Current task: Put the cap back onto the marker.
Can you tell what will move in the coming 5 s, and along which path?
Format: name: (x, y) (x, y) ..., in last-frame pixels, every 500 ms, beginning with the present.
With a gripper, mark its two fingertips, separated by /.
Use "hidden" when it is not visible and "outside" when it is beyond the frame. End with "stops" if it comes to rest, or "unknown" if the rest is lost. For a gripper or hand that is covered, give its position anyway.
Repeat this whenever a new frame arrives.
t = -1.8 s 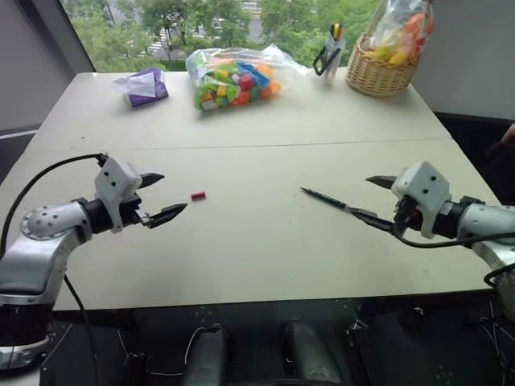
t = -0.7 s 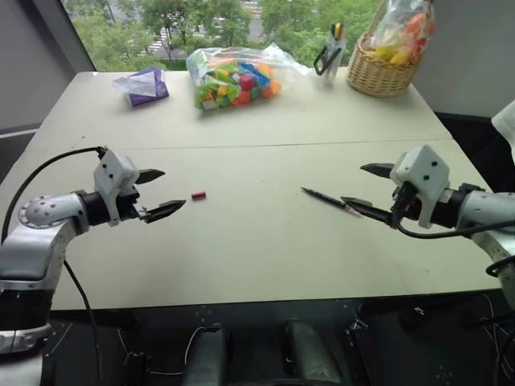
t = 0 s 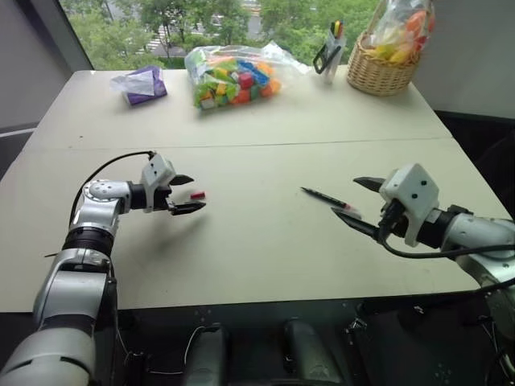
red marker cap: (198, 195) (198, 195) (198, 195) (202, 189) (207, 183) (211, 185) (210, 191) (211, 193) (213, 191) (218, 192) (228, 195)
black marker: (332, 202) (332, 202) (332, 202) (332, 202) (332, 202) (332, 202) (332, 202) (332, 202) (331, 202) (329, 203) (316, 202)
left gripper: (195, 179)/(207, 204) (192, 185)/(204, 209) (195, 180)/(208, 204) (202, 179)/(210, 196) (210, 178)/(213, 188) (215, 182)/(217, 189) (214, 187)/(216, 193) (215, 189)/(217, 195) (217, 187)/(219, 194) (222, 188)/(223, 195) (232, 191)/(233, 199)
right gripper: (352, 180)/(331, 208) (360, 174)/(337, 205) (359, 173)/(337, 205) (357, 172)/(335, 200) (356, 170)/(333, 194) (347, 175)/(327, 196) (335, 185)/(321, 204) (330, 189)/(317, 207) (328, 193)/(320, 205) (324, 198)/(322, 204) (311, 197)/(309, 203)

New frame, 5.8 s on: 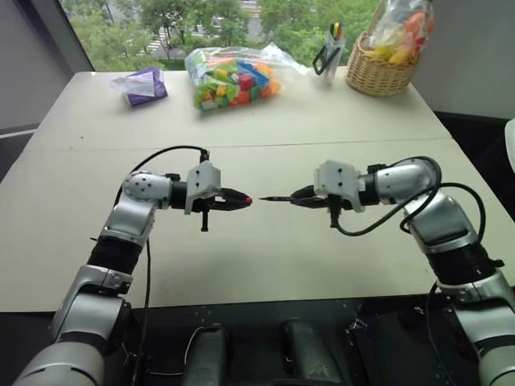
black marker: (295, 199) (291, 197) (290, 199) (292, 200) (295, 201) (293, 202) (288, 204) (283, 206) (279, 208) (277, 205) (276, 205)
left gripper: (249, 197)/(249, 204) (250, 197)/(251, 204) (251, 198)/(251, 205) (251, 200)/(251, 207) (249, 201)/(250, 208) (253, 201)/(253, 208) (253, 203)/(254, 210) (254, 204)/(254, 211) (253, 207)/(253, 214) (252, 203)/(252, 211) (250, 203)/(251, 210)
right gripper: (291, 195)/(290, 202) (286, 194)/(286, 201) (286, 195)/(286, 202) (287, 196)/(287, 203) (290, 197)/(290, 204) (288, 199)/(287, 205) (284, 201)/(283, 207) (279, 203)/(279, 209) (277, 205)/(276, 211) (275, 202)/(275, 208) (273, 203)/(273, 209)

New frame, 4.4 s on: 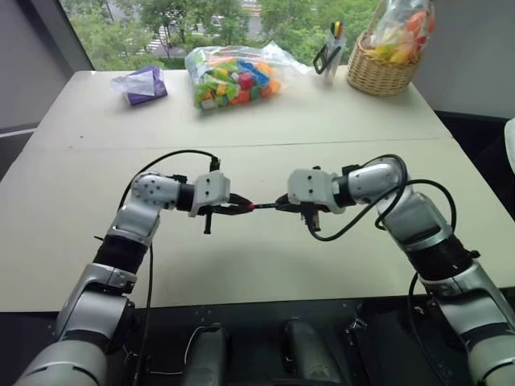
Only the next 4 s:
red marker cap: (246, 207) (246, 207) (246, 208) (246, 212) (247, 218) (302, 192) (362, 171) (397, 194) (396, 195)
black marker: (278, 205) (276, 205) (276, 206) (277, 209) (278, 214) (330, 198) (379, 192) (409, 217) (408, 219)
left gripper: (252, 203)/(252, 211) (251, 203)/(251, 210) (254, 200)/(254, 210) (261, 198)/(260, 211) (265, 189)/(264, 216) (246, 177)/(251, 209) (250, 172)/(258, 203) (256, 154)/(264, 185) (254, 155)/(262, 188)
right gripper: (275, 202)/(275, 208) (273, 202)/(273, 209) (274, 203)/(274, 210) (274, 206)/(274, 212) (277, 210)/(277, 217) (328, 194)/(326, 200) (379, 187)/(374, 192) (407, 207)/(401, 209) (407, 207)/(401, 210)

